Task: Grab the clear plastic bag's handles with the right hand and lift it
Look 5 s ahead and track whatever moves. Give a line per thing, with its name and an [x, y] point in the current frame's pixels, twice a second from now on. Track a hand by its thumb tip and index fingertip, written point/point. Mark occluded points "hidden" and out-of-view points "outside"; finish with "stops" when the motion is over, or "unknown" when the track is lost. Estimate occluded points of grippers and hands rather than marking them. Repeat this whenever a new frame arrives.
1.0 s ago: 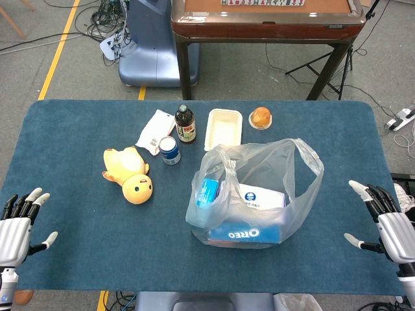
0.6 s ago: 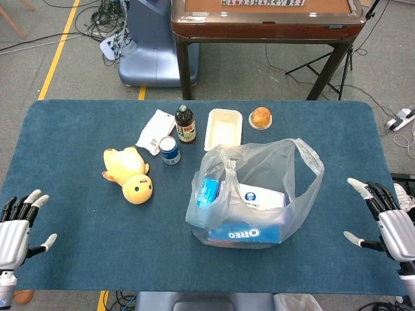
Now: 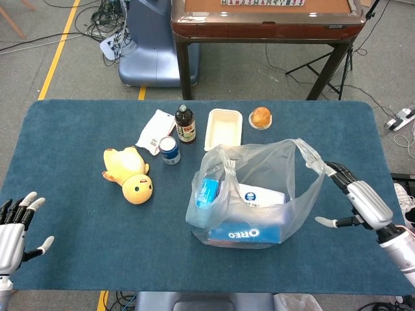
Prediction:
clear plastic bag with snack boxes: [252, 196] [243, 195] [238, 195] [234, 197] [230, 198] [227, 199] [225, 202] [228, 200] [223, 199] [222, 198] [231, 198]
left robot hand: [53, 238]/[44, 200] [50, 239]/[41, 201] [48, 241]/[38, 203] [46, 242]/[36, 203] [45, 242]/[35, 204] [45, 243]/[35, 205] [44, 244]/[34, 206] [44, 244]/[34, 206] stops
right robot hand: [316, 219]/[307, 164] [288, 230]/[266, 175] [262, 235]/[239, 178] [241, 230]/[214, 179] [228, 229]/[193, 181] [221, 228]/[185, 183] [222, 228]/[182, 197] [220, 226]/[185, 198] [209, 217]/[172, 179] [211, 189]/[185, 177] [235, 170]/[232, 176]

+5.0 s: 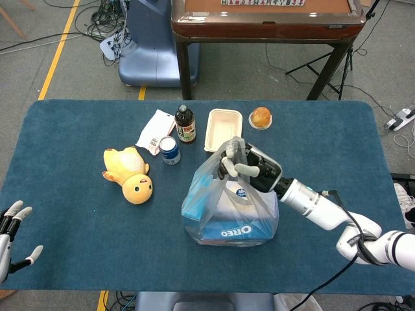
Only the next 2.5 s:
clear plastic bag with snack boxes: [231, 198] [229, 200] [223, 200] [220, 196] [215, 182] [212, 175]
right robot hand: [236, 167]/[235, 175] [220, 207]/[185, 191] [209, 207]/[171, 190] [218, 182]/[198, 184] [228, 141]/[223, 156] [203, 119]/[222, 150]

